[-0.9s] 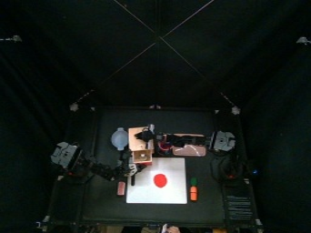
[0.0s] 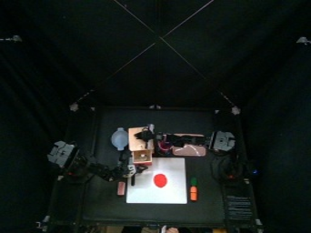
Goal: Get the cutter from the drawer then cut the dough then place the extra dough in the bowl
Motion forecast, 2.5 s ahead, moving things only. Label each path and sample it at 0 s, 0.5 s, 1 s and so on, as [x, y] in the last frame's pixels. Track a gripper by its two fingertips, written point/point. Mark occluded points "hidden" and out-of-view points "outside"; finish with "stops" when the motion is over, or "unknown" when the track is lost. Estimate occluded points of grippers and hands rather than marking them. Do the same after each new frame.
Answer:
left gripper: [147, 166]/[148, 168] [140, 155]/[141, 160] [132, 144]/[134, 151] [125, 133]/[128, 143] stops
right gripper: [135, 137]/[135, 135] [138, 143]/[138, 141] [141, 149]/[141, 148] [144, 156]/[144, 154] [142, 156]/[142, 154] [141, 157]/[141, 154]

